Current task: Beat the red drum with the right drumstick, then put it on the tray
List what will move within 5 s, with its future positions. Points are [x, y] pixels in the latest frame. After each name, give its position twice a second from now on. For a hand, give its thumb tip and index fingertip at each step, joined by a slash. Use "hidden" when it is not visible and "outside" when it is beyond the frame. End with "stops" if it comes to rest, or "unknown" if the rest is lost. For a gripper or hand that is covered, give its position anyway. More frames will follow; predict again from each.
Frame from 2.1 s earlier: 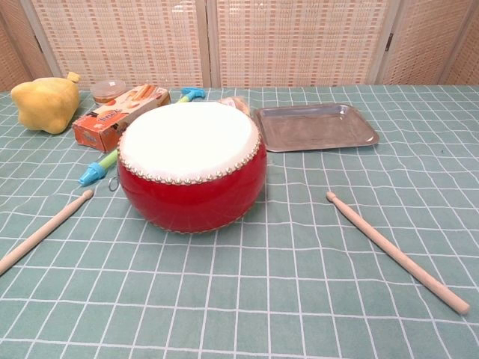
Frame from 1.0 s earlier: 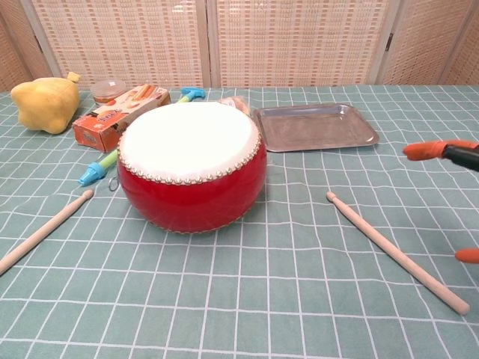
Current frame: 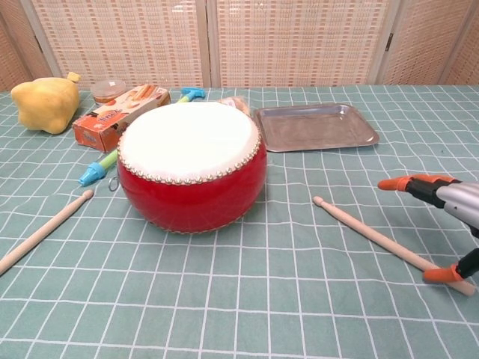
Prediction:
wooden drumstick: [394, 247] [405, 224] [408, 216] [406, 215] [403, 212] [390, 174] [391, 128] [379, 132] [381, 137] [394, 145] [401, 163]
right robot hand: [424, 276]/[379, 185] [426, 235]/[395, 169] [392, 216]/[377, 183] [369, 213]/[363, 196] [362, 214]/[359, 201] [368, 166]/[370, 150] [391, 102]/[385, 96] [381, 105]/[374, 101] [385, 115]/[371, 110] [386, 139]/[369, 132] [377, 169]/[369, 160]

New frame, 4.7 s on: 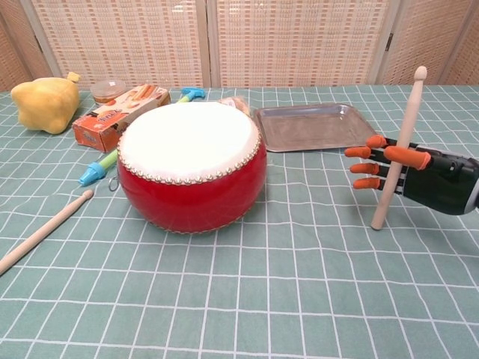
wooden drumstick: [400, 149] [402, 172] [395, 180] [402, 144] [373, 92] [303, 89] [261, 76] [269, 72] [278, 81] [275, 68] [280, 78]
right robot hand: [385, 153]/[367, 144] [372, 180]/[371, 171] [360, 189]/[392, 185] [364, 155]/[407, 156] [345, 123]/[389, 116] [289, 113]/[315, 105] [255, 97]/[272, 89] [262, 92]/[280, 85] [270, 99]/[288, 93] [266, 88]/[285, 82] [271, 96]/[289, 90]

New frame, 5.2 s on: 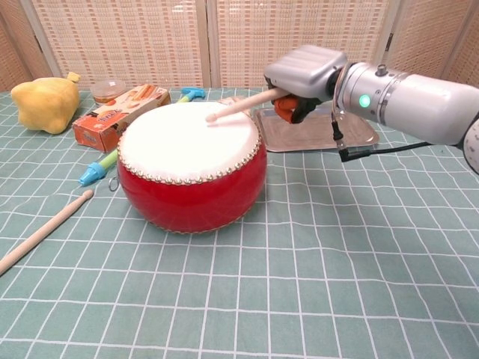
wooden drumstick: [284, 91] [274, 45] [281, 93] [279, 80] [277, 64] [292, 68] [326, 63] [341, 92] [330, 112] [333, 123] [324, 121]
right robot hand: [275, 109]/[293, 103] [263, 67]/[285, 61] [272, 111]/[289, 105] [270, 99]/[289, 93] [266, 84]/[286, 78] [281, 87]/[300, 82] [314, 82]/[330, 77] [335, 109]/[346, 102] [329, 126]/[334, 114] [331, 133]/[332, 117] [331, 142]/[328, 116]

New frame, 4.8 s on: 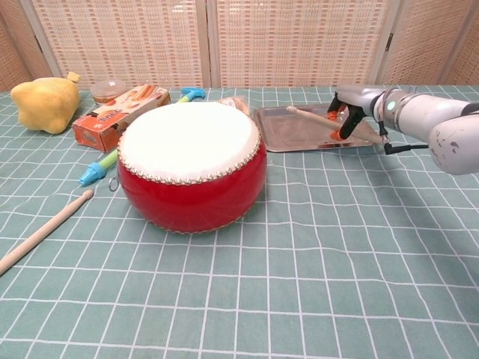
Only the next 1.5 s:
wooden drumstick: [335, 126] [311, 117] [311, 113] [310, 110]
right robot hand: [332, 135]/[332, 119] [329, 150]/[325, 114] [383, 121]/[372, 83] [425, 98]/[409, 58]

